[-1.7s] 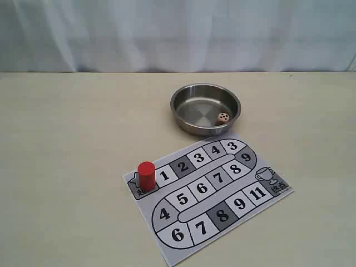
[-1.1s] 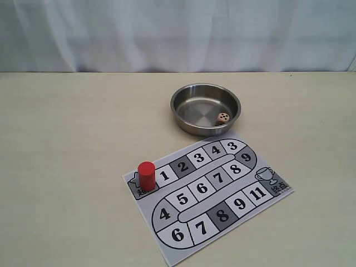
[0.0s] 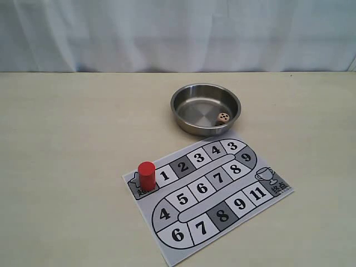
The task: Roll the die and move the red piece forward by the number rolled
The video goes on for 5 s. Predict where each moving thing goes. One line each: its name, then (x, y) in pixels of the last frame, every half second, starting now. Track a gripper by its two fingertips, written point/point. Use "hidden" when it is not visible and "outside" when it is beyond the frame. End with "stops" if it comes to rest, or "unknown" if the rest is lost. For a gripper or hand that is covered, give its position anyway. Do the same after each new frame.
wooden die: (223, 118) (223, 118) (223, 118) (223, 118) (223, 118) (223, 119) (222, 119) (219, 113) (288, 112) (319, 127) (255, 148)
robot's right gripper: outside (309, 61)/(331, 54) (251, 66)/(274, 58) (231, 74)/(251, 66) (204, 101)/(221, 91) (211, 121)/(227, 110) (210, 125)/(226, 115) (211, 114)/(222, 108) (244, 92)/(259, 88) (345, 122)/outside (264, 121)/(298, 126)

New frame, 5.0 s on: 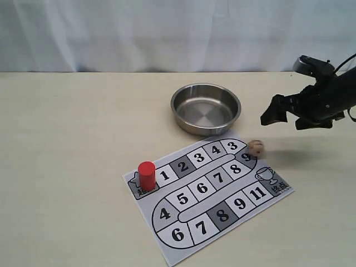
wooden die: (255, 148) (193, 193) (159, 230) (159, 252) stops
robot's right gripper: (264, 121)/(298, 126) (272, 129)/(310, 129) (279, 133)/(317, 131) (286, 144)/(304, 143) (257, 145)/(259, 145) (206, 202)/(208, 200) (177, 233)/(178, 230) (175, 262)/(177, 260) outside outside outside

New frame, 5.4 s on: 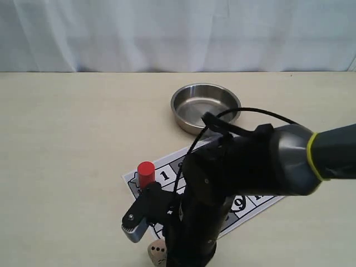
red cylinder game piece: (147, 176) (147, 176) (147, 176) (147, 176) (149, 175) (154, 172) (162, 168) (171, 163) (181, 158) (190, 155) (199, 151)
robot's right gripper: outside (176, 204)/(183, 194) (138, 177)/(162, 156) (130, 166)/(160, 150) (133, 177)/(160, 162) (139, 172)/(155, 162) (150, 157)/(166, 149) (153, 156)/(168, 147) (169, 159)/(184, 151) (192, 144)/(207, 138) (188, 150)/(204, 145)

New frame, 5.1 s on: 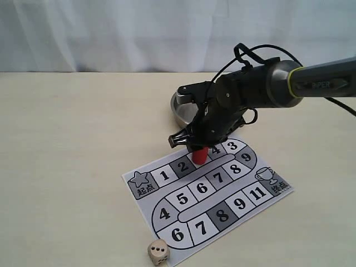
robot's right gripper: (190, 149)/(205, 144) (188, 147)/(208, 141) (194, 134)/(213, 128) (246, 123)/(248, 123) (311, 136)/(313, 136) (317, 115)/(319, 114) outside outside outside outside outside

